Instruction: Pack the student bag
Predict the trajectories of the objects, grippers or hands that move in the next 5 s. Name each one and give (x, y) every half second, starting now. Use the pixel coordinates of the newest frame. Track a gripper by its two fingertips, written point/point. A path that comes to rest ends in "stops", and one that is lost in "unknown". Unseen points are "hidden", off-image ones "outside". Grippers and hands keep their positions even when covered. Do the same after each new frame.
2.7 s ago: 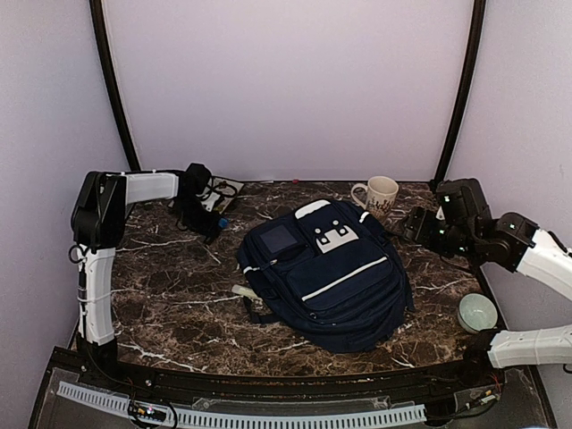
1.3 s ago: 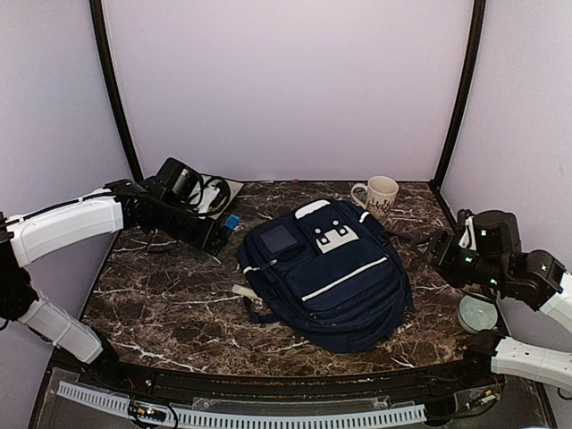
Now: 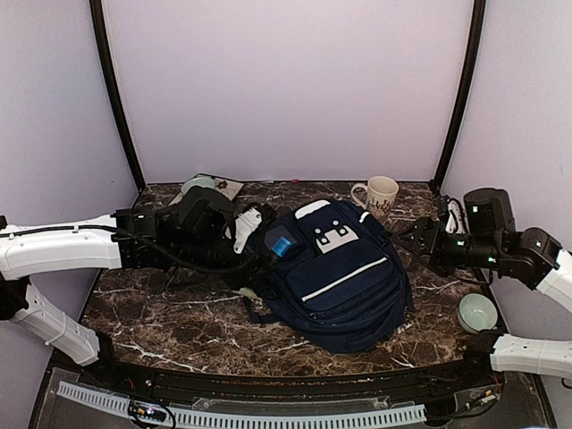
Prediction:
black marker with blue cap: (270, 256) (291, 260) (311, 264) (328, 268) (326, 274) (330, 272) (355, 247) (399, 223) (431, 217) (433, 221) (428, 231)
robot's left gripper: (262, 263)/(270, 270) (285, 257)/(292, 265) (319, 260)/(324, 269) (322, 270)/(325, 279) (321, 275)/(324, 284) (320, 277)/(324, 290) (305, 251)/(324, 288) (314, 247)/(336, 275) (345, 265)/(363, 290) (350, 281)/(357, 292) (348, 274)/(350, 276)
robot's right gripper: (394, 238)/(413, 255) (395, 228)/(411, 251) (357, 242)/(369, 264) (342, 251)/(351, 263) (338, 263)/(343, 269) (337, 269)/(341, 272) (351, 247)/(354, 250) (403, 219)/(408, 221) (438, 212)/(442, 215) (439, 217)/(443, 220) (435, 226)/(439, 228)

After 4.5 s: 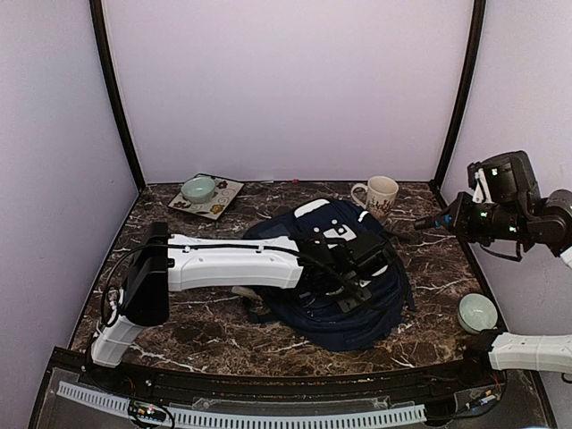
navy blue backpack: (326, 273) (325, 269) (326, 268) (329, 264) (329, 249) (329, 244) (331, 257) (333, 270) stops
black marker with blue cap: (433, 222) (428, 231) (424, 238) (422, 236) (387, 215) (365, 201) hidden hidden hidden hidden hidden
robot's left gripper: (350, 281)/(356, 290) (349, 273)/(350, 274) (349, 249)/(351, 250) (353, 230)/(355, 231) (343, 193)/(345, 194) (332, 177)/(333, 179) (325, 180)/(327, 181) (358, 225)/(360, 226) (354, 236)/(374, 250) (278, 241)/(300, 267) (231, 280)/(249, 297)
robot's right gripper: (439, 217)/(443, 220) (434, 226)/(439, 229) (432, 234)/(435, 238) (430, 235)/(432, 239) (389, 211)/(391, 215) (358, 190)/(365, 205) (369, 186)/(381, 208) (429, 199)/(441, 223) (437, 222)/(448, 245) (426, 227)/(441, 248) (428, 227)/(443, 248)

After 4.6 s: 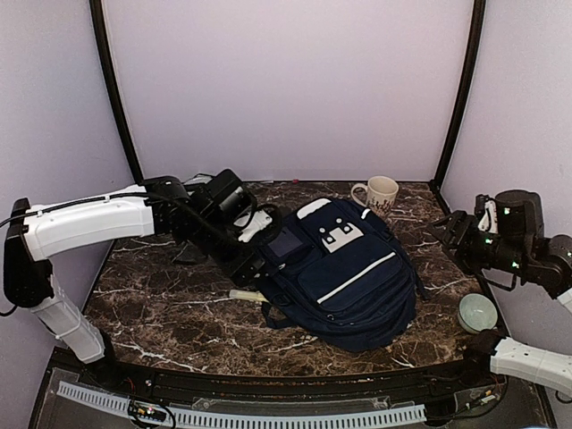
yellow highlighter: (252, 296) (252, 296) (250, 297) (244, 302) (239, 319) (241, 309) (247, 281) (269, 250) (299, 240) (347, 244) (367, 247)
robot's left gripper: (244, 258)/(264, 280) (234, 286)/(251, 302) (240, 288)/(254, 303) (235, 304)/(242, 311) (229, 324)/(234, 329) (228, 315)/(234, 320) (237, 288)/(244, 293) (256, 249)/(261, 257) (289, 241)/(292, 251) (346, 252)/(347, 262) (354, 251)/(355, 261)
robot's right gripper: (428, 227)/(443, 247) (427, 227)/(442, 248) (426, 232)/(441, 253) (427, 238)/(441, 258) (417, 241)/(434, 260) (411, 244)/(429, 262) (412, 244)/(430, 262) (422, 244)/(440, 262) (424, 239)/(445, 254) (395, 247)/(412, 258) (386, 248)/(397, 256)

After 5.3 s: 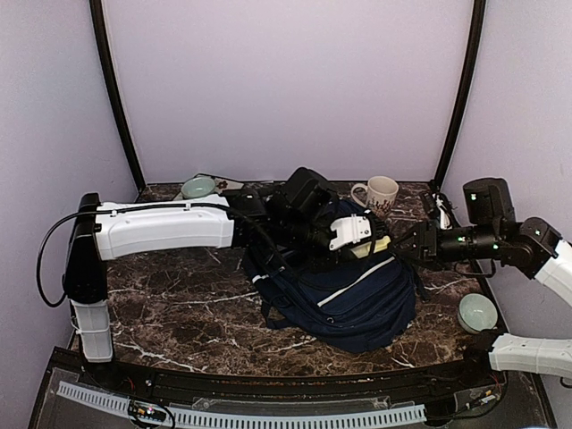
yellow highlighter: (366, 249) (372, 262) (376, 263) (380, 267) (410, 250) (428, 240) (433, 238) (433, 239) (431, 242) (424, 234) (421, 242)
robot's left gripper: (354, 251)/(355, 261) (362, 261)/(362, 272) (364, 264)/(364, 275) (363, 261)/(365, 294) (355, 261)/(364, 292) (354, 283)/(364, 301) (359, 281)/(371, 305) (354, 288)/(361, 302) (359, 291)/(360, 293) (353, 243)/(355, 245) (350, 241)/(352, 242)
robot's right gripper: (389, 247)/(399, 254) (387, 250)/(393, 255) (386, 257)/(391, 261) (390, 262)/(394, 264) (420, 244)/(424, 247) (439, 234)/(443, 238) (444, 234)/(448, 238) (444, 235)/(448, 239) (441, 239)/(445, 243) (431, 230)/(434, 235) (436, 235)/(439, 241)

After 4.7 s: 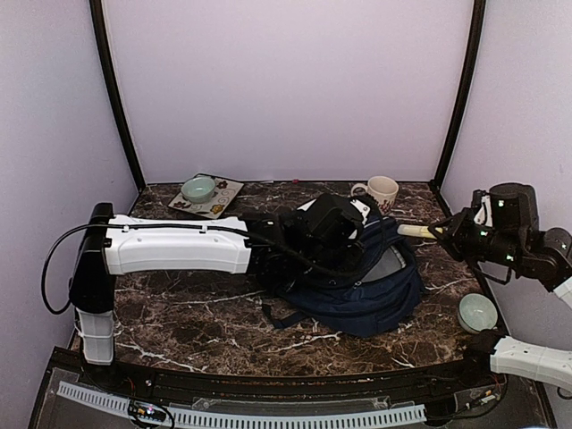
yellow highlighter: (421, 231) (420, 248) (400, 249) hidden hidden hidden hidden hidden hidden hidden hidden
robot's left gripper: (352, 242)/(354, 244) (350, 236)/(352, 237) (348, 233)/(350, 233) (346, 228)/(348, 228) (355, 239)/(357, 240) (364, 263)/(372, 270) (334, 252)/(347, 267) (283, 271)/(296, 288) (312, 277)/(318, 303) (344, 293)/(344, 314) (350, 296)/(349, 314)
robot's right gripper: (430, 229)/(433, 234) (436, 244)/(439, 249) (407, 248)/(410, 253) (367, 235)/(379, 249) (393, 244)/(407, 252) (402, 262)/(416, 268) (383, 282)/(401, 289) (327, 286)/(351, 288) (381, 267)/(403, 277) (408, 258)/(428, 272) (420, 260)/(438, 276)

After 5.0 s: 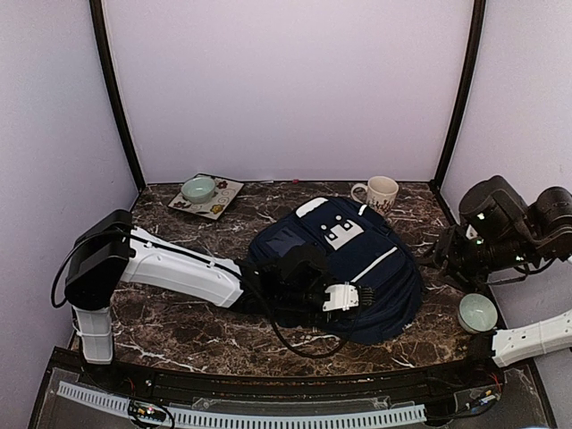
robot's left gripper: (350, 296)/(350, 313) (354, 293)/(354, 296) (354, 271)/(354, 273) (360, 264)/(361, 266) (365, 265)/(366, 267) (367, 264)/(368, 266) (368, 267)/(369, 269) (368, 267)/(369, 269) (368, 266)/(369, 268) (355, 275)/(356, 277) (339, 279)/(340, 281)
robot's right gripper: (420, 261)/(438, 276) (411, 267)/(430, 282) (394, 279)/(412, 289) (372, 278)/(389, 285) (382, 288)/(394, 294) (379, 291)/(387, 295) (381, 291)/(387, 295) (382, 290)/(384, 292) (392, 284)/(393, 285) (396, 289)/(397, 289) (385, 289)/(386, 290)

